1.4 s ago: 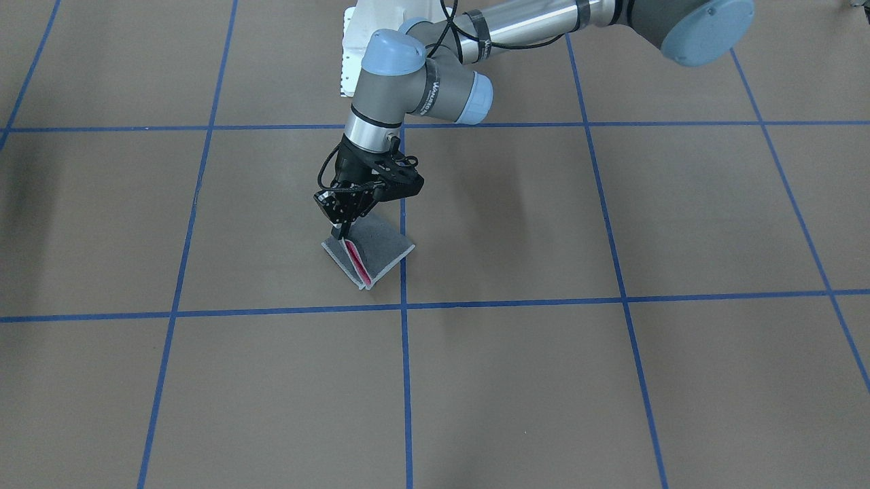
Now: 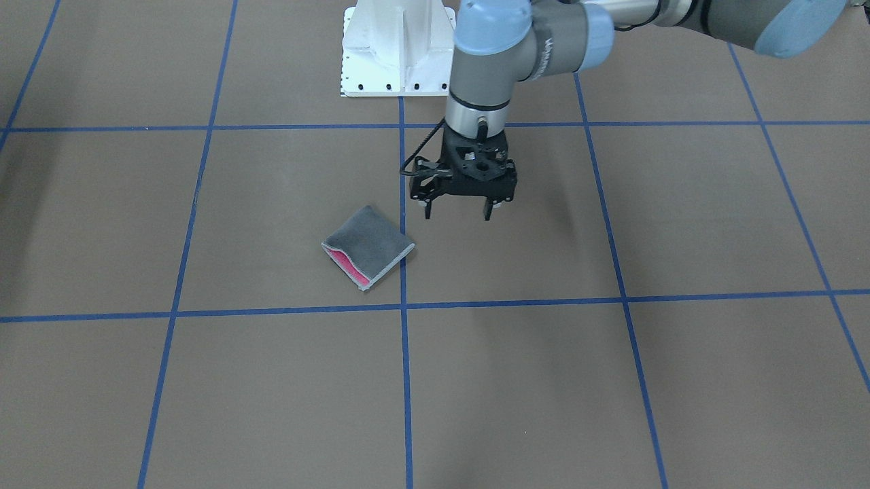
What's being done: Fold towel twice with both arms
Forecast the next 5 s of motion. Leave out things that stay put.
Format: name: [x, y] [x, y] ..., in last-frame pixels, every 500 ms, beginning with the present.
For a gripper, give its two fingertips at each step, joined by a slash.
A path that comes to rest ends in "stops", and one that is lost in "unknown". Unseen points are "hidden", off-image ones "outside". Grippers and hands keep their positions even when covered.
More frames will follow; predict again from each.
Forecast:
robot's left gripper: [483, 219]/[429, 218] [644, 197]/[585, 190] [815, 180]/[753, 172] outside/[817, 158] outside outside stops

